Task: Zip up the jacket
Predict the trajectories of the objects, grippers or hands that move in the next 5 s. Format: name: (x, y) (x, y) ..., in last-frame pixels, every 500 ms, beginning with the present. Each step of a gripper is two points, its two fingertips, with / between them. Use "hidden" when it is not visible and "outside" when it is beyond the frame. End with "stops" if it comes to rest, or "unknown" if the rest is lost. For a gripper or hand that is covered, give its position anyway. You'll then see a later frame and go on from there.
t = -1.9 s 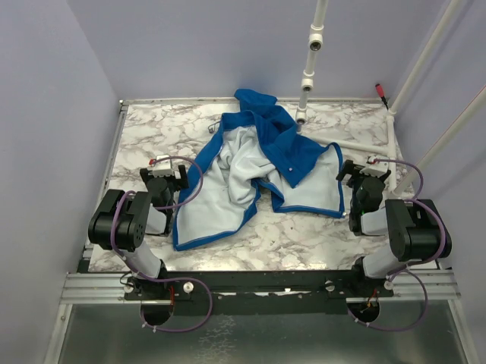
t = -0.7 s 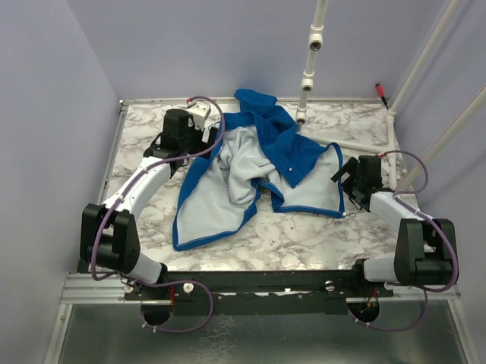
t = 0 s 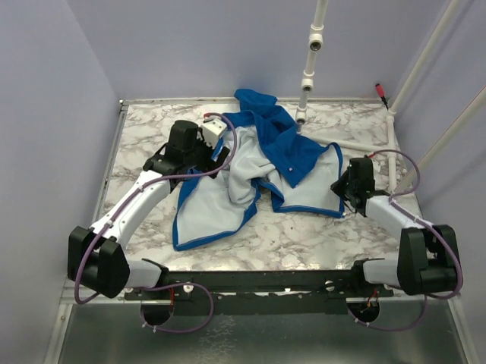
blue jacket with white lining: (255, 171) (255, 171) (255, 171) (255, 171) (253, 172) (252, 173) (252, 173) (252, 173) (249, 173) (243, 173) (231, 173)
robot's left gripper: (199, 148)/(220, 163) (222, 155)/(242, 173) (227, 159)/(247, 178) (222, 161)/(243, 179) (220, 158)/(243, 173) (227, 159)/(249, 173) (227, 158)/(249, 173) (226, 157)/(248, 172) (226, 157)/(248, 172) (231, 161)/(254, 175) (215, 160)/(240, 167)
robot's right gripper: (334, 185)/(337, 188) (304, 169)/(304, 169) (324, 154)/(344, 165) (328, 164)/(344, 175) (313, 173)/(313, 173) (305, 159)/(319, 165) (332, 158)/(349, 172) (324, 163)/(335, 172) (324, 168)/(324, 168) (276, 151)/(276, 151) (235, 138)/(235, 138)

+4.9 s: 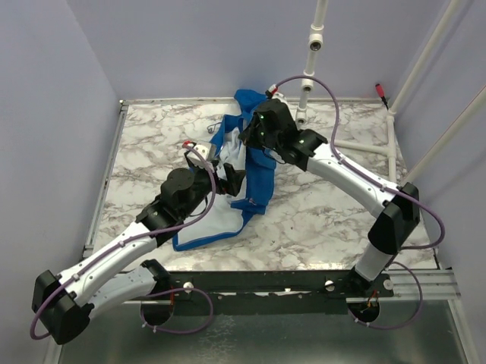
robot's left gripper: (220, 161)/(245, 170) (208, 168)/(235, 174) (219, 172)/(244, 178) (219, 170)/(244, 175) (219, 164)/(226, 166) (222, 167)/(247, 178) (227, 168)/(248, 175) (221, 163)/(239, 169) (226, 169)/(229, 171) (235, 172)/(235, 172) (248, 178)/(248, 178)
robot's right gripper: (240, 137)/(240, 137) (230, 136)/(231, 137) (229, 138)/(230, 138) (230, 138)/(230, 139) (236, 139)/(236, 139) (243, 141)/(244, 141) (232, 135)/(232, 135) (235, 134)/(236, 135) (237, 138)/(237, 138) (252, 143)/(253, 143) (267, 158)/(276, 141)

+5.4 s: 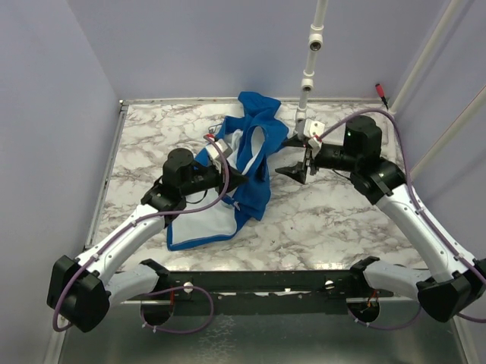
robot's left gripper: (249, 177)/(249, 177) (245, 177)/(245, 177) (244, 178)/(244, 178) (223, 151)/(241, 166) (216, 164)/(234, 180) (223, 168)/(242, 183) (212, 166)/(229, 176) (205, 167)/(222, 176) (206, 172)/(219, 181) (215, 183)/(217, 184) (224, 185)/(224, 185)
robot's right gripper: (275, 169)/(281, 144) (262, 166)/(264, 147) (251, 164)/(251, 158) (243, 160)/(243, 160) (230, 155)/(230, 155) (230, 164)/(230, 164) (234, 171)/(234, 171) (237, 170)/(237, 170) (238, 170)/(238, 170) (243, 174)/(243, 174) (251, 178)/(251, 178)

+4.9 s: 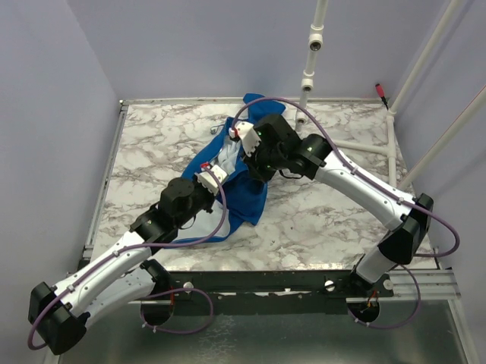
robot's left gripper: (221, 185)/(222, 185) (233, 180)/(233, 180) (236, 177)/(237, 178) (238, 177)/(238, 177) (240, 173)/(240, 173) (242, 171)/(242, 172) (235, 163)/(248, 185) (242, 175)/(250, 199) (246, 182)/(251, 204) (241, 182)/(245, 192) (228, 174)/(235, 186)
robot's right gripper: (250, 175)/(250, 175) (253, 189)/(258, 178) (254, 181)/(258, 148) (243, 196)/(238, 168) (241, 199)/(238, 176) (237, 180)/(237, 179) (258, 188)/(258, 188) (266, 192)/(266, 191) (261, 188)/(262, 188) stops

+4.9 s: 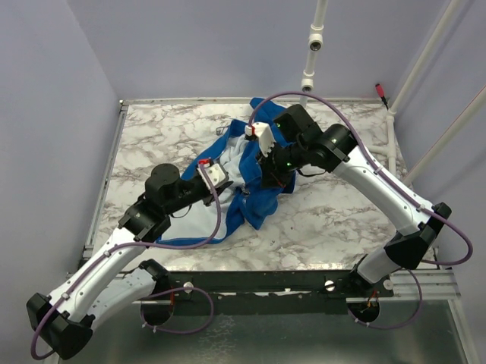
blue jacket with white lining: (235, 177) (235, 177) (235, 177) (234, 177) (234, 177) (233, 177) (237, 179) (253, 189) stops
robot's left gripper: (230, 174)/(233, 181) (239, 172)/(248, 195) (250, 180)/(254, 194) (254, 187)/(254, 187) (257, 185)/(257, 185) (259, 183)/(259, 183) (256, 171)/(261, 181) (244, 158)/(254, 176) (243, 174)/(249, 196) stops
robot's right gripper: (262, 186)/(262, 186) (261, 187)/(261, 187) (259, 189)/(259, 189) (258, 193)/(259, 192) (247, 192)/(249, 185) (247, 193)/(248, 187) (252, 190)/(252, 185) (261, 192)/(262, 189) (304, 170)/(324, 173) (320, 194)/(339, 202) (313, 197)/(329, 205)

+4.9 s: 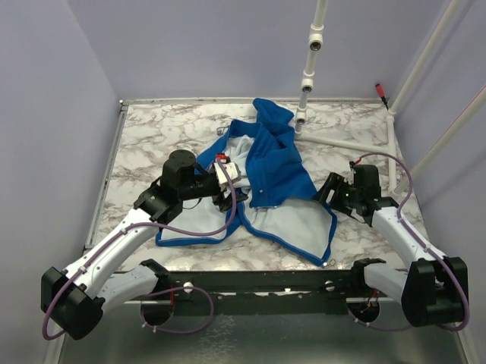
blue jacket with white lining: (254, 190) (254, 190) (253, 190) (246, 184) (231, 180) stops
robot's left gripper: (242, 174)/(249, 196) (242, 174)/(250, 195) (243, 172)/(250, 194) (245, 172)/(255, 193) (250, 168)/(265, 187) (229, 170)/(250, 184) (209, 170)/(230, 184) (208, 174)/(229, 188) (199, 174)/(217, 185) (191, 175)/(209, 186) (193, 181)/(201, 186)
robot's right gripper: (313, 197)/(329, 205) (317, 194)/(337, 202) (318, 202)/(328, 206) (303, 176)/(303, 176) (252, 159)/(252, 159) (234, 156)/(234, 156) (219, 150)/(219, 150) (215, 143)/(216, 143) (217, 143)/(217, 143) (219, 145)/(219, 145) (221, 146)/(221, 146)

